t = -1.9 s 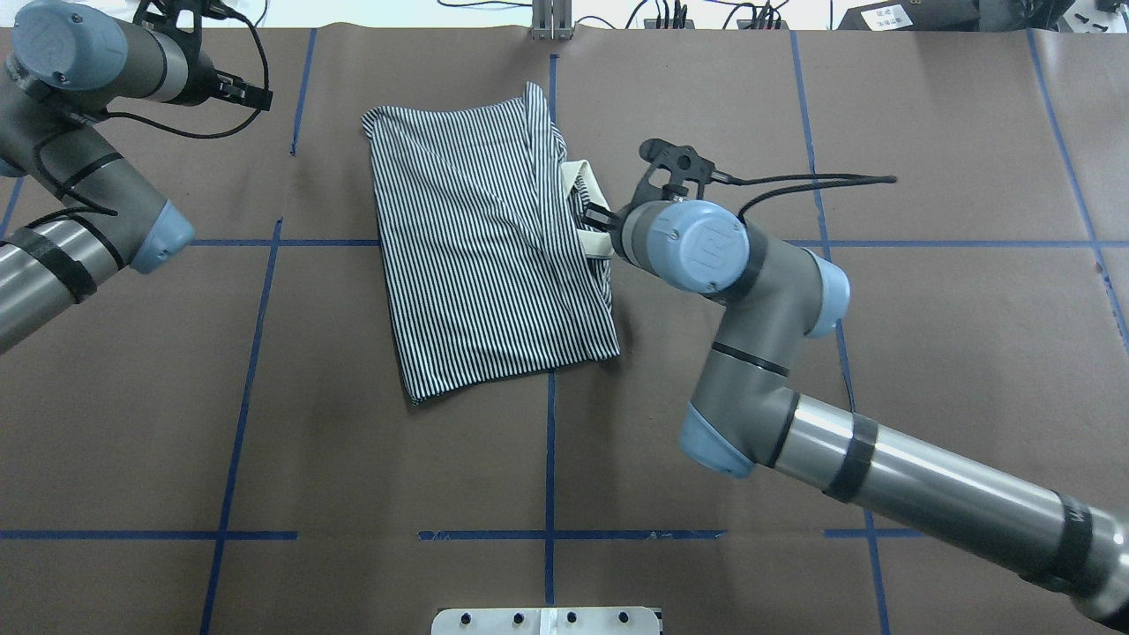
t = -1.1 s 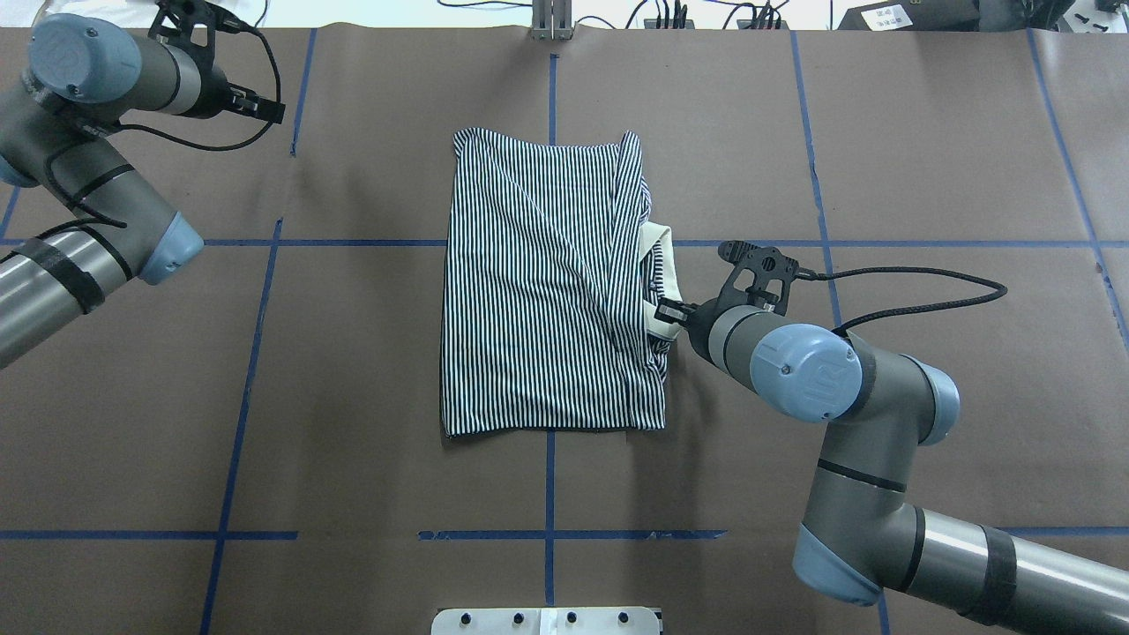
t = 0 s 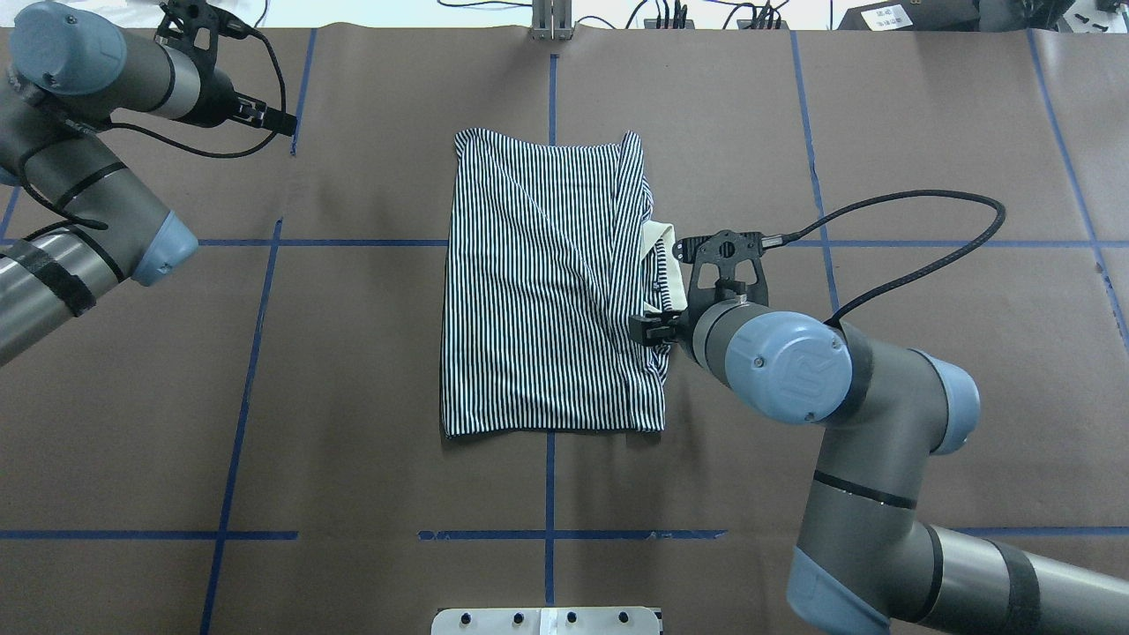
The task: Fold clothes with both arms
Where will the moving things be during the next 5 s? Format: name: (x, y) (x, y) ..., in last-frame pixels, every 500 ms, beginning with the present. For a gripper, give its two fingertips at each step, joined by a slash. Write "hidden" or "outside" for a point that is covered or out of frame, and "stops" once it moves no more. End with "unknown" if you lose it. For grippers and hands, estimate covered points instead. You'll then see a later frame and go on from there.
robot's right gripper: (649, 316)/(718, 310) (619, 365)/(684, 339) (619, 404)/(677, 372) (630, 427)/(678, 397) (634, 425)/(671, 402) (630, 423)/(666, 400) (625, 423)/(657, 403) (629, 426)/(656, 409) (642, 410)/(643, 409) (656, 395)/(658, 394) (685, 417)/(686, 416)

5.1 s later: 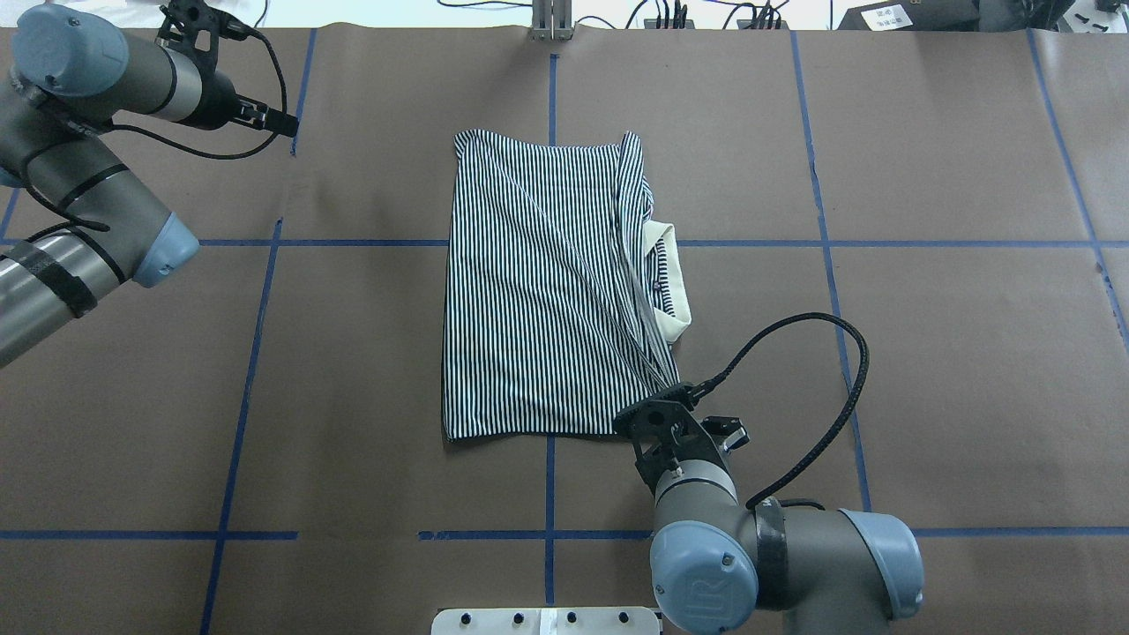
robot's right gripper: (685, 422)/(688, 421) (673, 449)/(696, 442) (638, 423)/(705, 398) (628, 387)/(682, 361) (653, 381)/(664, 375) (642, 386)/(655, 378) (644, 387)/(653, 382) (653, 382)/(653, 382) (701, 395)/(701, 395) (694, 410)/(716, 400) (657, 390)/(727, 365)

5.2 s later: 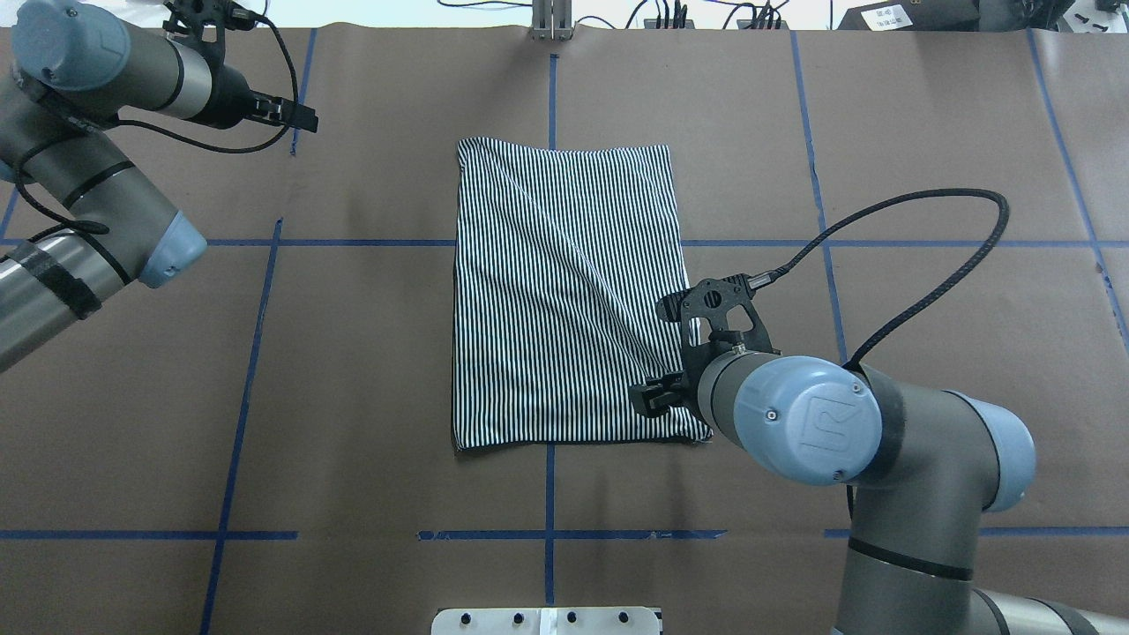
robot's left gripper: (271, 126)/(326, 135) (349, 231)/(407, 225) (416, 356)/(477, 338) (434, 405)/(485, 387) (440, 415)/(486, 400) (451, 422)/(495, 408) (454, 430)/(498, 416) (453, 432)/(498, 418) (456, 436)/(497, 424) (477, 431)/(479, 430) (481, 429)/(483, 429)
robot's right gripper: (648, 383)/(720, 365) (637, 367)/(705, 373) (643, 338)/(707, 352) (645, 335)/(708, 349) (647, 335)/(710, 350) (647, 335)/(710, 350) (647, 335)/(710, 350) (647, 335)/(710, 350) (647, 335)/(710, 350) (646, 336)/(710, 351) (632, 334)/(689, 359)

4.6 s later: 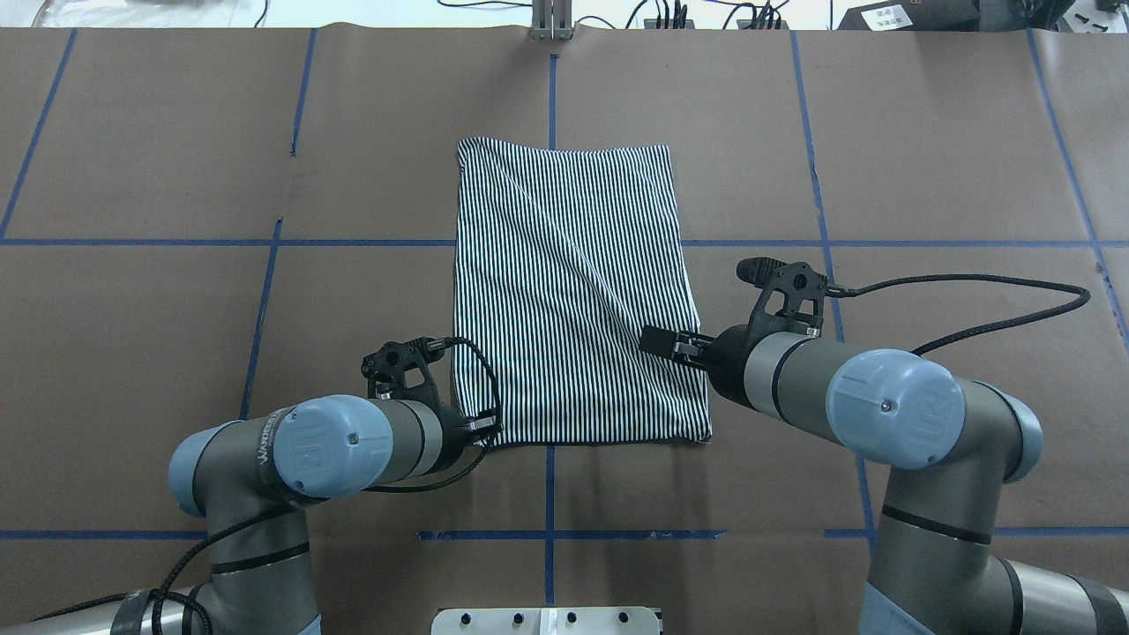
striped shirt with cream collar: (573, 298) (573, 298) (573, 298) (573, 298) (573, 298) (573, 298) (573, 298) (573, 298) (573, 298) (566, 307) (540, 338)
robot's left gripper: (477, 430)/(480, 430) (482, 429)/(484, 428) (484, 428)/(486, 428) (485, 428)/(487, 428) (485, 428)/(488, 428) (484, 429)/(486, 428) (483, 429)/(486, 428) (483, 429)/(485, 428) (483, 429)/(485, 428) (486, 426)/(488, 426) (446, 448)/(449, 448)
robot's right gripper: (645, 336)/(707, 353) (630, 338)/(684, 366) (645, 369)/(684, 395) (644, 399)/(684, 423) (637, 391)/(676, 414) (636, 384)/(676, 406) (639, 387)/(679, 409) (640, 391)/(676, 411) (651, 401)/(655, 402) (646, 399)/(649, 401) (644, 408)/(648, 410)

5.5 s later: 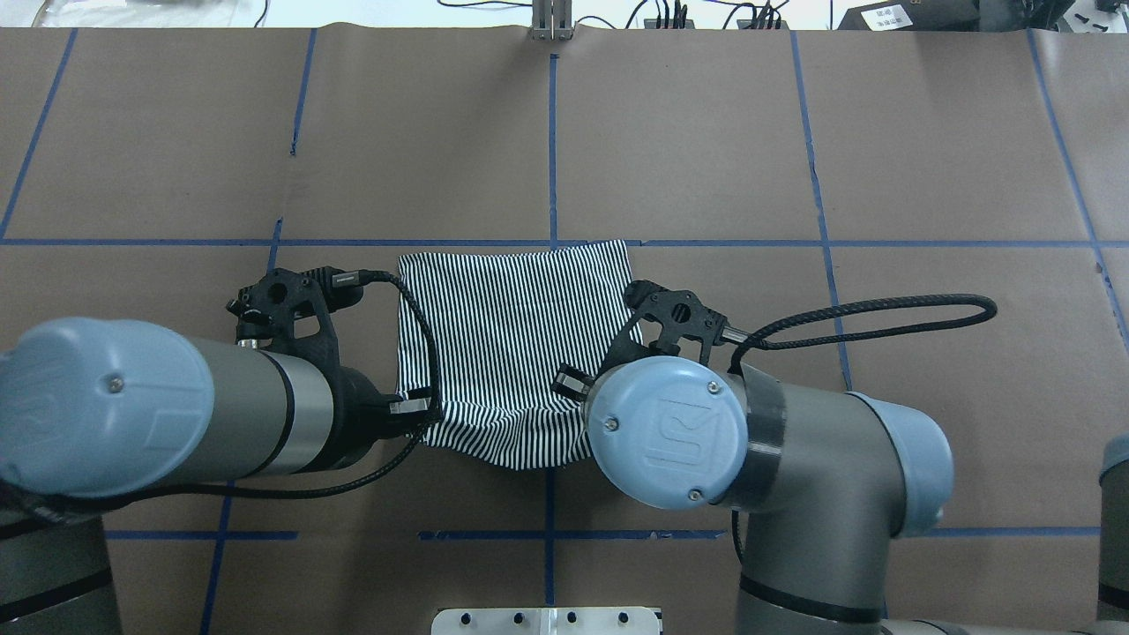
striped shirt with cream collar: (520, 355) (514, 337) (512, 327) (512, 319) (512, 318) (513, 319) (513, 319) (516, 314) stops
robot's left gripper: (415, 415)/(418, 415) (401, 319)/(404, 318) (398, 264)/(400, 263) (393, 246)/(396, 245) (368, 226)/(408, 227) (304, 190)/(369, 202) (301, 189)/(367, 201) (301, 188)/(366, 200) (301, 188)/(367, 199) (306, 197)/(372, 205) (353, 257)/(417, 259)
robot's right gripper: (606, 397)/(610, 399) (552, 305)/(555, 307) (565, 256)/(568, 257) (574, 248)/(577, 250) (544, 239)/(579, 253) (503, 281)/(567, 290) (506, 306)/(568, 306) (530, 277)/(590, 277) (571, 222)/(629, 219) (594, 148)/(655, 143) (601, 139)/(665, 134)

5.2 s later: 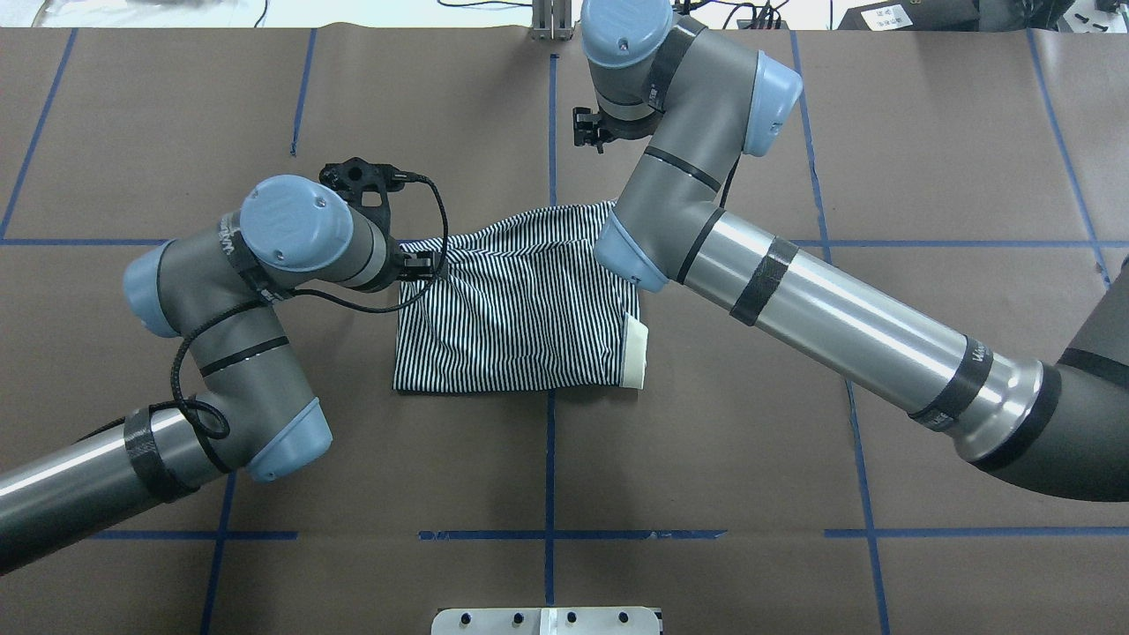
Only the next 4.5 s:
robot's left gripper: (368, 273)/(431, 275) (368, 267)/(430, 268) (339, 188)/(401, 192) (324, 142)/(386, 149) stops
robot's right gripper: (602, 148)/(666, 142) (607, 154)/(670, 148) (605, 159)/(669, 153) (598, 169)/(661, 164) (571, 206)/(633, 205) (560, 295)/(627, 296) (567, 340)/(633, 339) (566, 360)/(631, 359) (563, 363)/(628, 362) (576, 307)/(645, 307)

